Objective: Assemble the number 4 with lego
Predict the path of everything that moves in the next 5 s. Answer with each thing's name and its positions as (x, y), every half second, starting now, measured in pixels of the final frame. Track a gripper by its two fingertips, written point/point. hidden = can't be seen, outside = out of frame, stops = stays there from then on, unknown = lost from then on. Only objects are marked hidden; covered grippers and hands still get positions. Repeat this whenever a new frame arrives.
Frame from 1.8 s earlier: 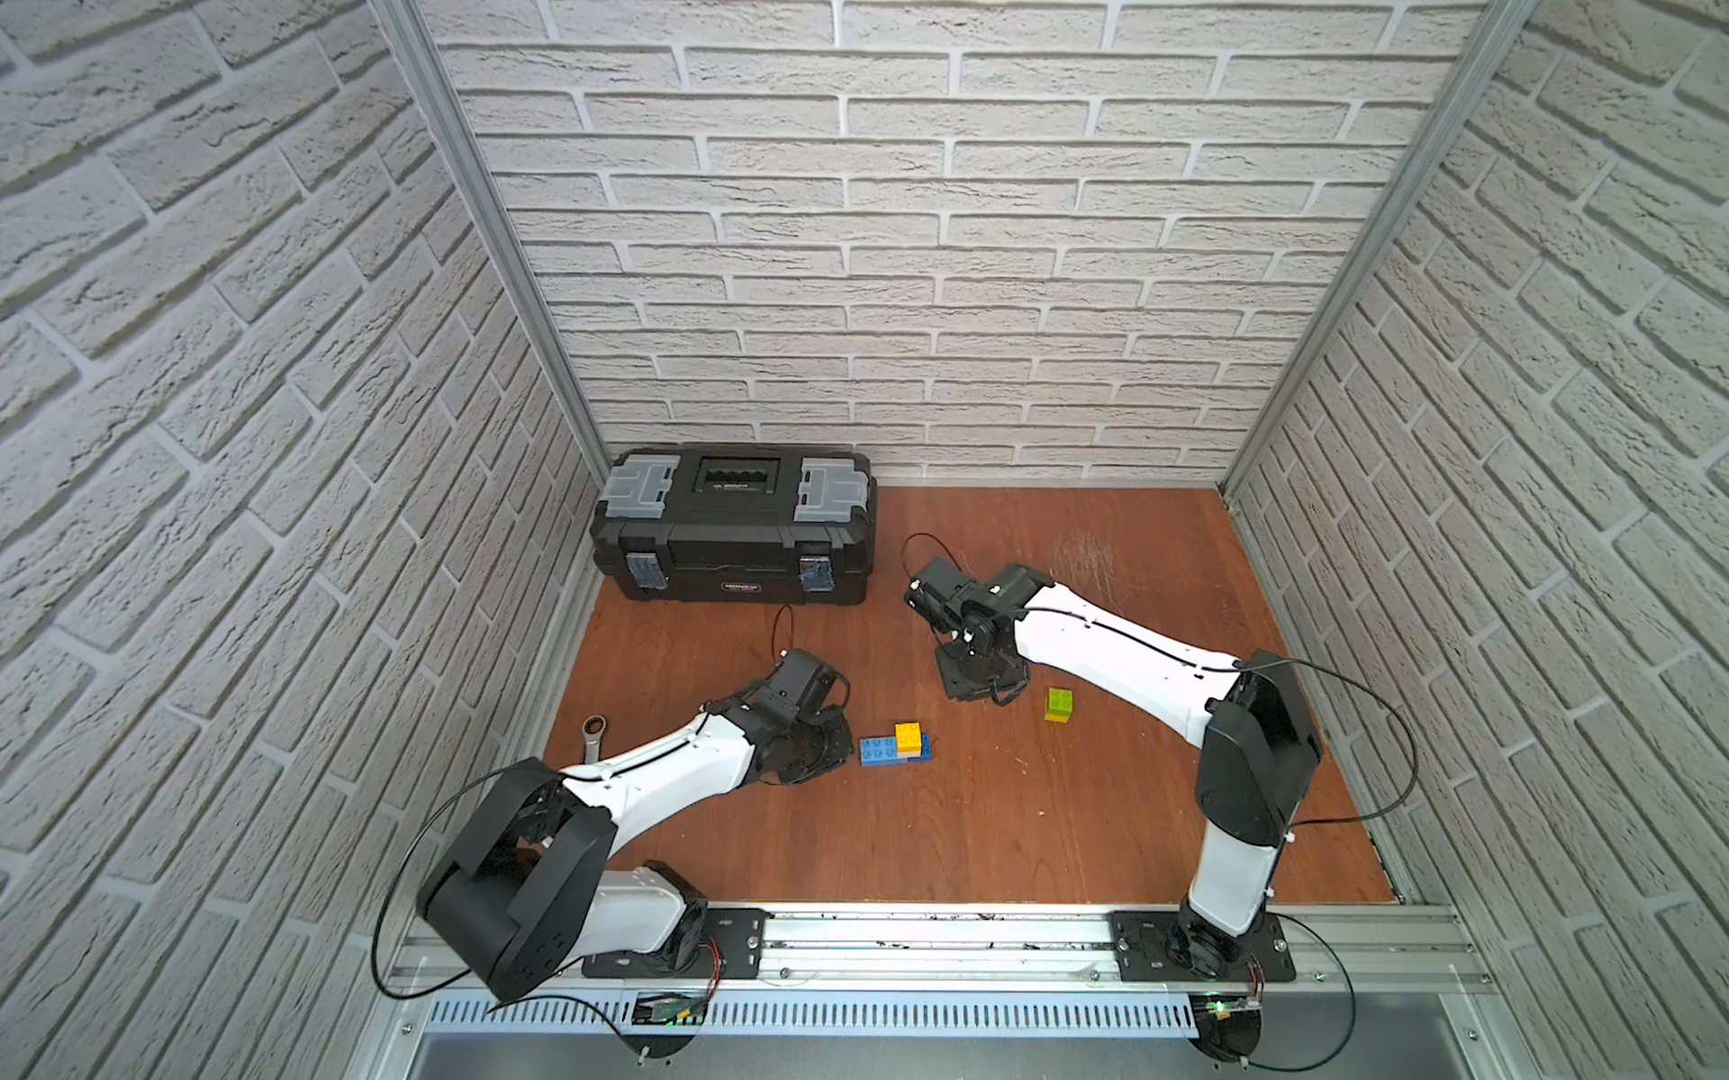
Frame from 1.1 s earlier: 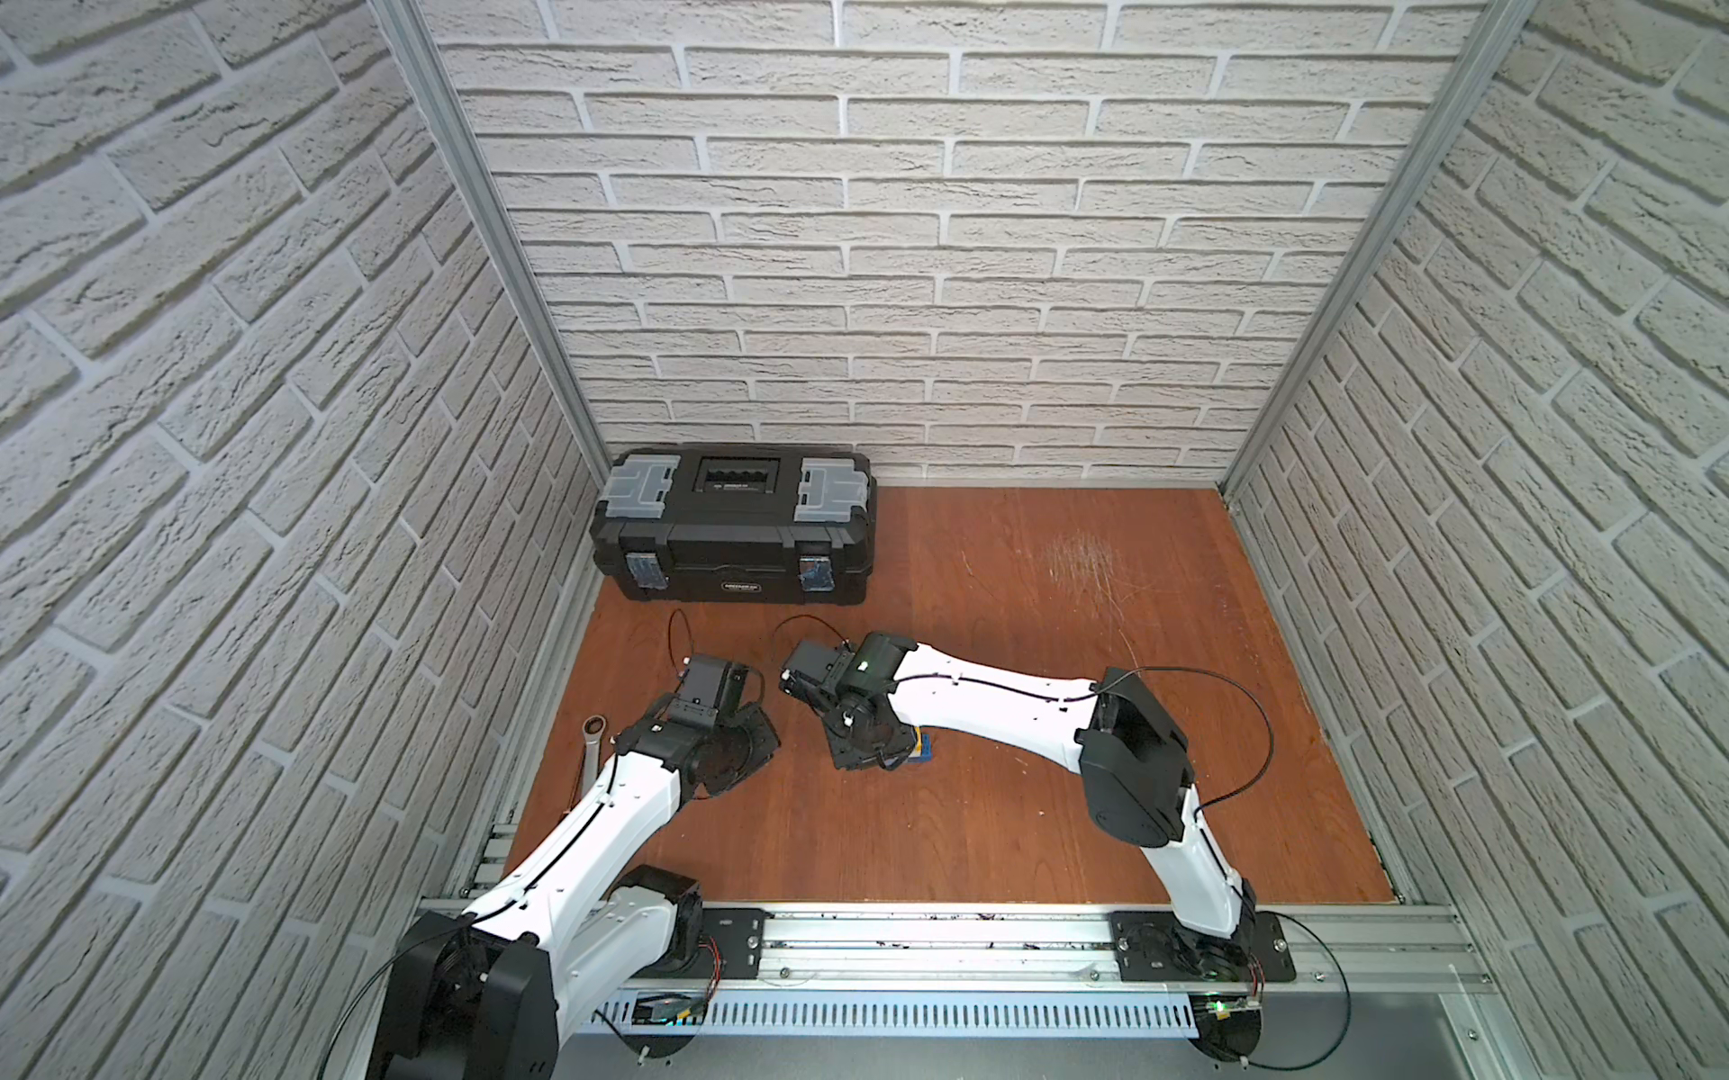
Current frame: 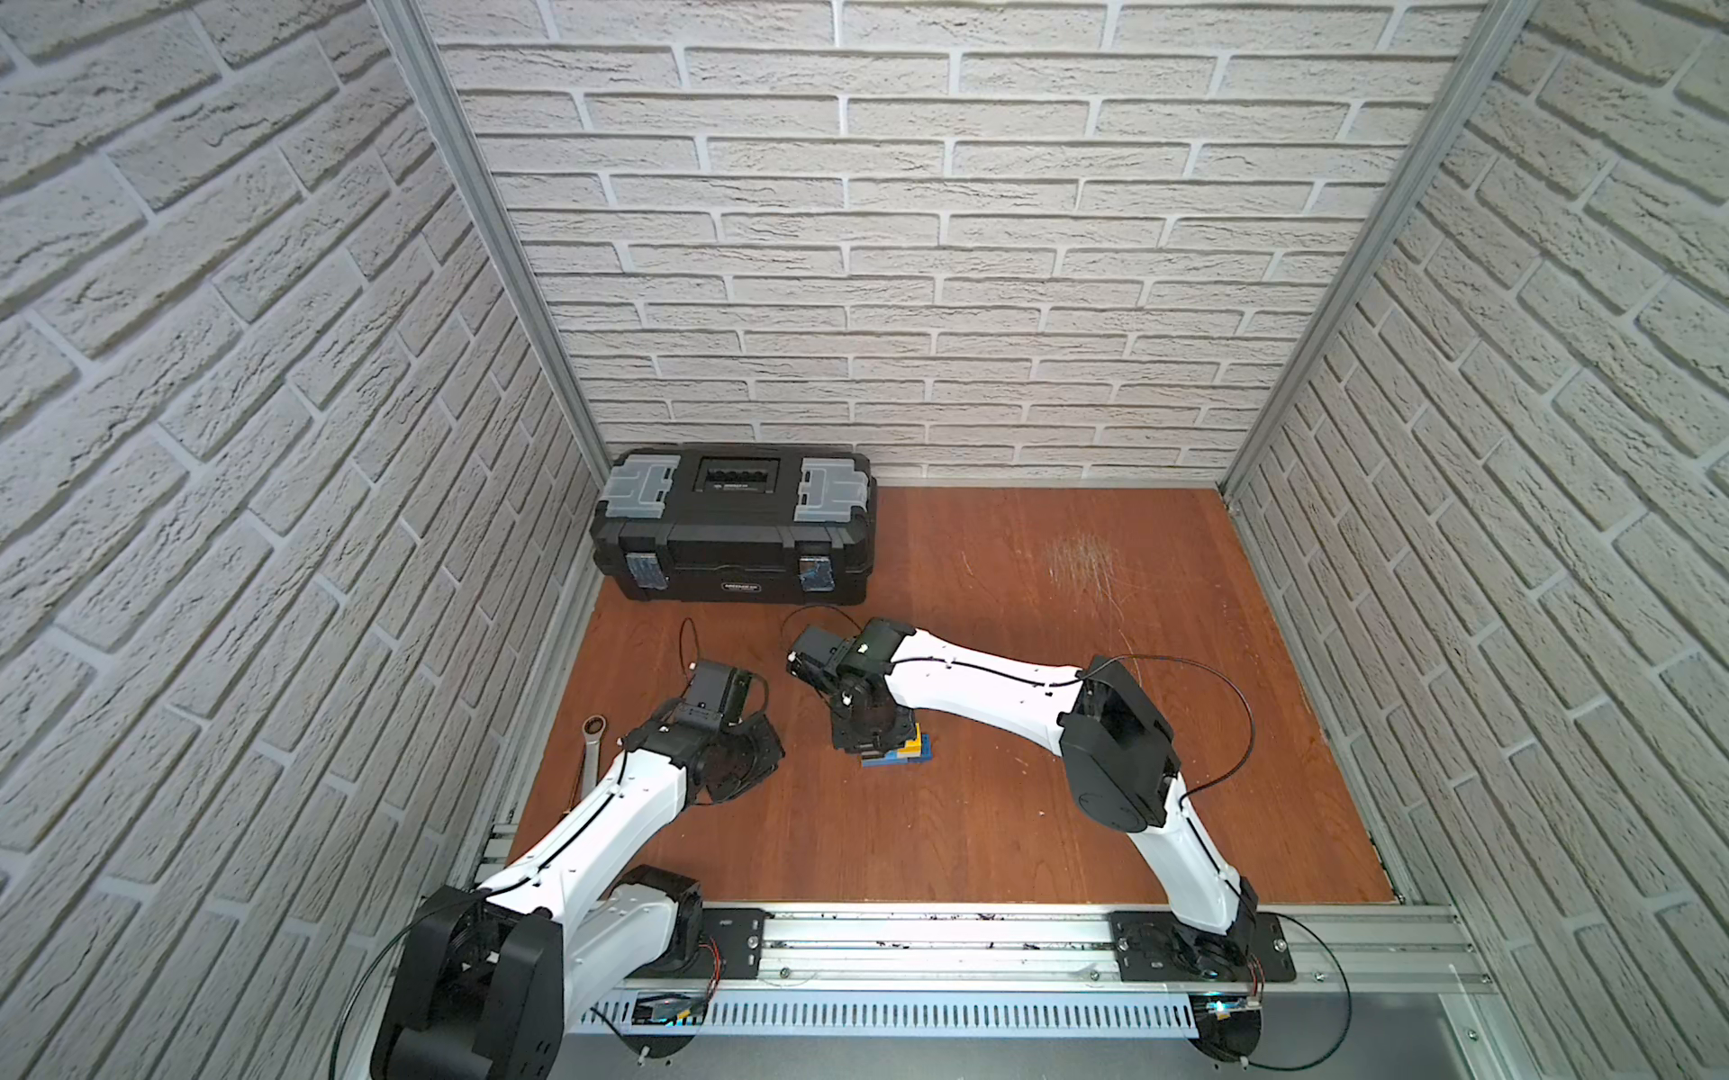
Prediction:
lime and black lego stack: (873, 742) (873, 740) (873, 737) (873, 737) (873, 737) (873, 737) (873, 737) (884, 729) (897, 721) (908, 715) (913, 715)
lime and yellow lego stack: hidden hidden hidden hidden (1059, 705) (1059, 705) (1059, 705) (1033, 721) (1005, 739) (987, 752) (989, 756)
robot's left gripper: (771, 762)/(777, 758) (772, 761)/(778, 757) (775, 761)/(781, 757) (788, 766)/(794, 762) (818, 783)/(824, 780) (837, 789)/(844, 784) (850, 772)/(856, 769) (857, 766)/(863, 763) (869, 749)/(874, 746) (885, 723)/(890, 720) (895, 720)/(900, 718)
robot's right gripper: (862, 744)/(882, 742) (863, 742)/(883, 741) (865, 747)/(885, 745) (849, 732)/(887, 728) (941, 682)/(992, 682) (1037, 692)/(1086, 697) (1037, 697)/(1073, 700) (1046, 702)/(1065, 703) (988, 736)/(1008, 732) (976, 754)/(995, 750) (971, 751)/(1005, 745)

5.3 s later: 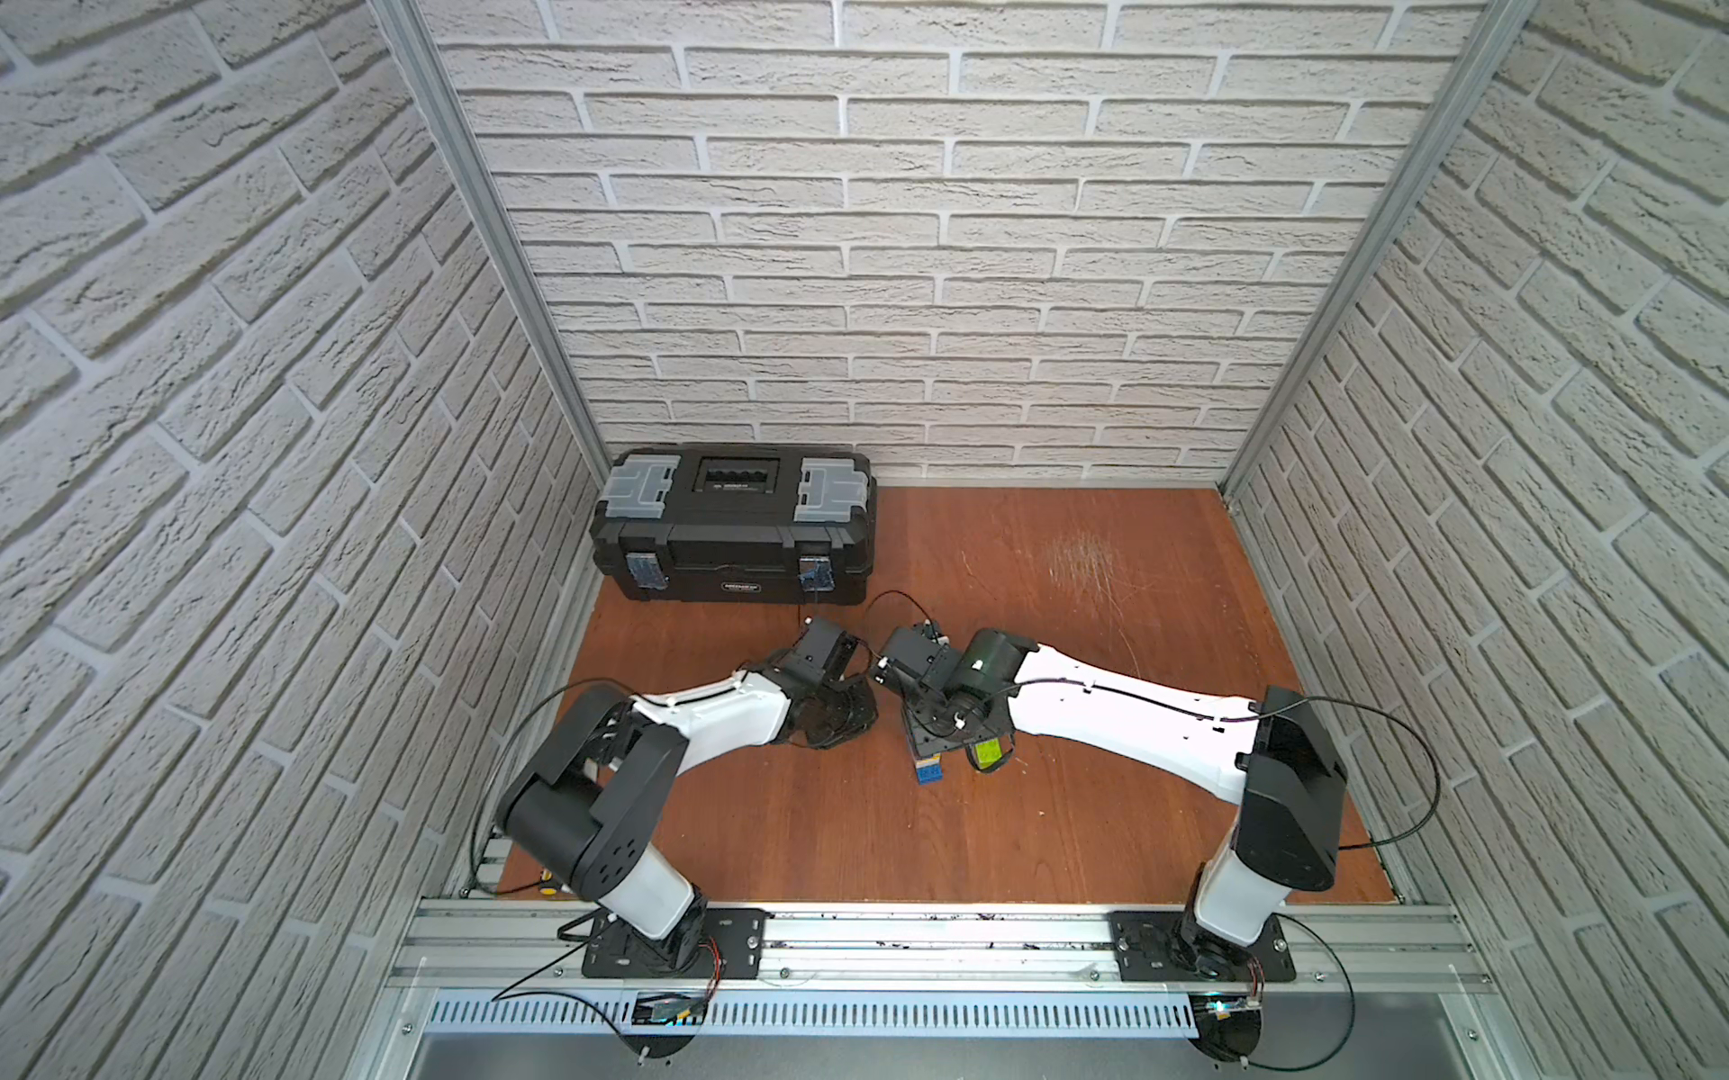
robot's left gripper: (869, 721)/(873, 719) (816, 742)/(822, 738) (816, 744)/(821, 741) (816, 744)/(821, 741) (815, 746)/(820, 742) (814, 748)/(820, 745) (814, 750)/(819, 747) (803, 736)/(822, 727) (788, 702)/(811, 694) (830, 710)/(852, 706) (865, 715)/(886, 712)
robot's right gripper: (921, 736)/(964, 723) (891, 748)/(929, 733) (898, 747)/(936, 733) (910, 745)/(944, 734) (916, 759)/(936, 752) (918, 759)/(938, 754) (919, 763)/(939, 758) (912, 743)/(931, 737) (946, 691)/(968, 685) (1030, 734)/(1053, 729) (1040, 750)/(1062, 746)

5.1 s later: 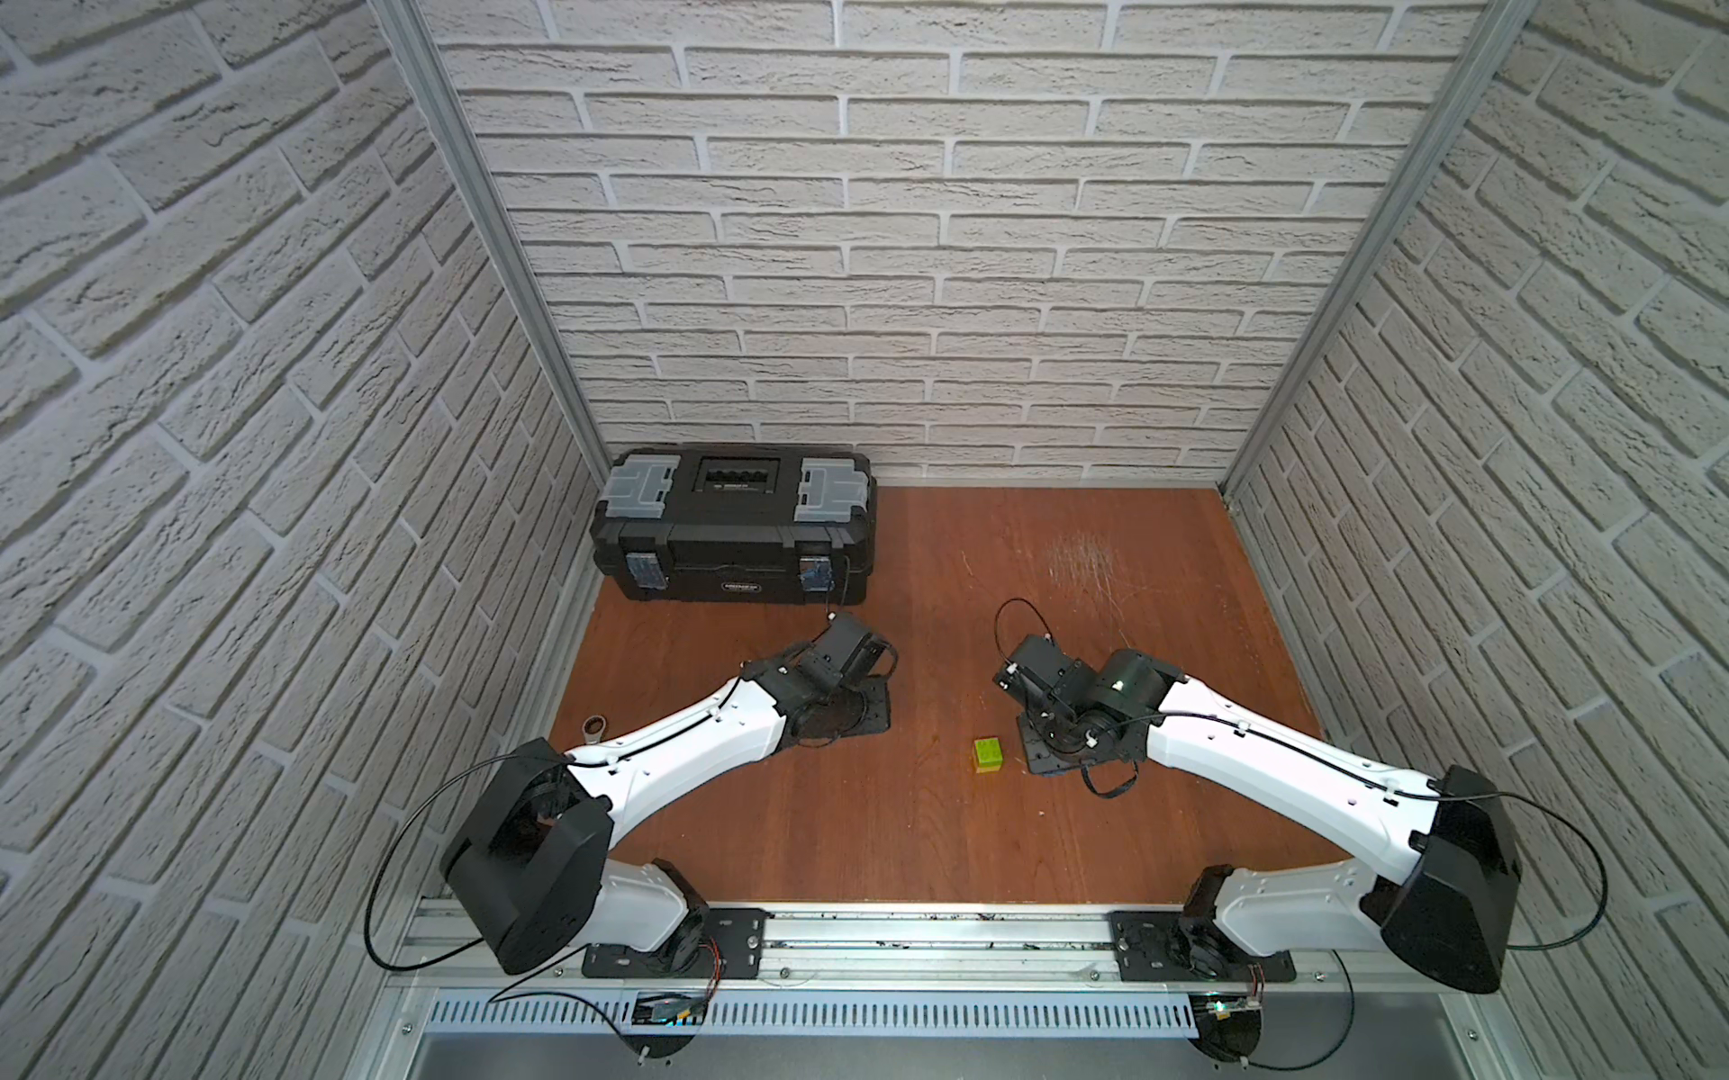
long blue lego brick with white and yellow bricks on top: hidden (1024, 753) (1002, 745) (994, 742) (992, 741) (991, 740) (991, 740) (979, 738) (922, 734) (890, 730) (887, 730)
lime and yellow lego stack: (989, 756) (989, 756) (989, 756) (989, 756) (989, 756) (989, 756) (989, 756) (975, 755) (910, 755) (874, 754) (868, 753)
robot's left gripper: (866, 713)/(887, 710) (873, 707)/(893, 704) (871, 717)/(890, 713) (871, 719)/(890, 716) (872, 718)/(891, 715) (874, 719)/(893, 715) (861, 724)/(880, 720) (841, 722)/(861, 716) (823, 709)/(843, 702) stops
robot's right gripper: (1037, 750)/(1059, 746) (1011, 759)/(1032, 756) (984, 752)/(1005, 749) (983, 751)/(1004, 748) (980, 746)/(1001, 743) (980, 747)/(1000, 745) (979, 759)/(999, 756) (973, 756)/(993, 753) (888, 754)/(905, 755) (873, 748)/(897, 752) (864, 738)/(910, 747)

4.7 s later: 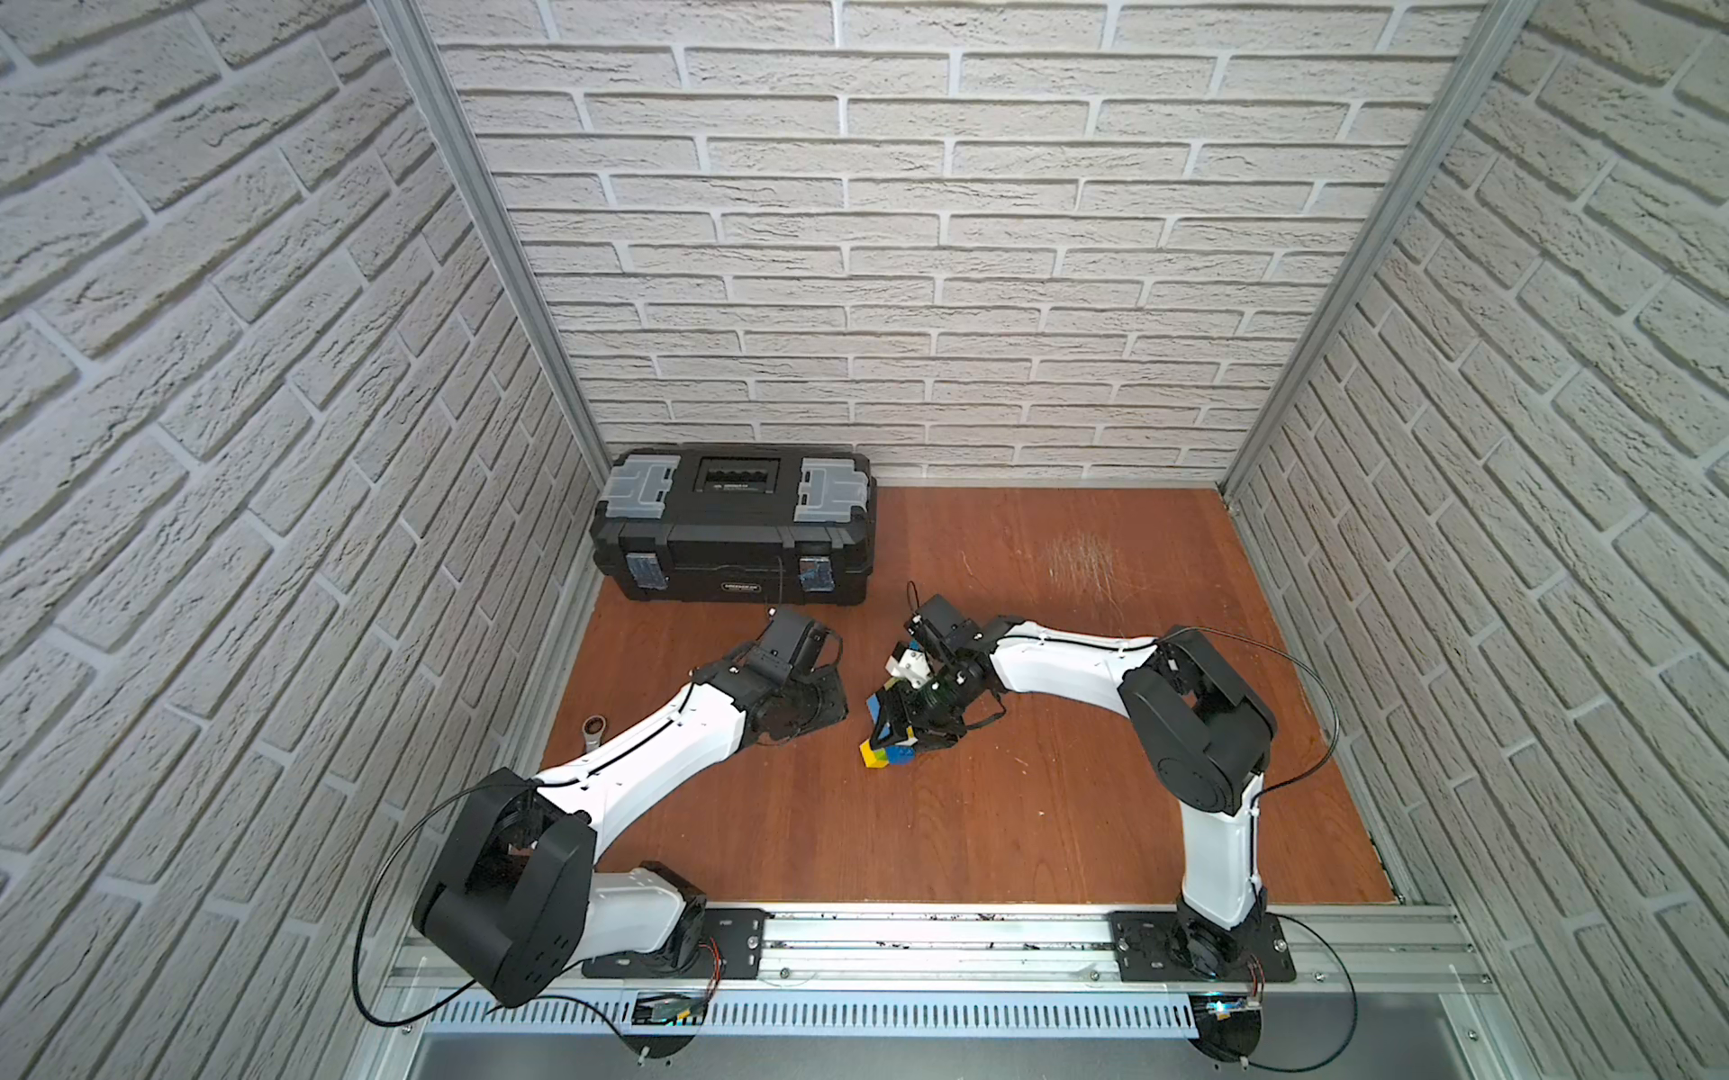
lime and yellow lego stack: (873, 753) (865, 752) (857, 751) (871, 755) (900, 761) (932, 756) stops
robot's left gripper: (827, 711)/(846, 703) (832, 711)/(851, 703) (822, 715)/(831, 711) (851, 745)/(858, 743) (882, 752)/(890, 750) (910, 757)/(919, 755) (889, 753)/(898, 751) (880, 752)/(889, 750) (738, 617)/(784, 608) (614, 659)/(678, 638) (648, 654)/(710, 643)
robot's right gripper: (874, 746)/(903, 751) (868, 737)/(916, 746) (920, 775)/(973, 768) (963, 774)/(1015, 772) (980, 773)/(1032, 771) (988, 769)/(1037, 768) (996, 764)/(1045, 763) (1016, 738)/(1067, 738) (1080, 655)/(1146, 661) (1178, 669)/(1249, 688) (1107, 640)/(1168, 644)

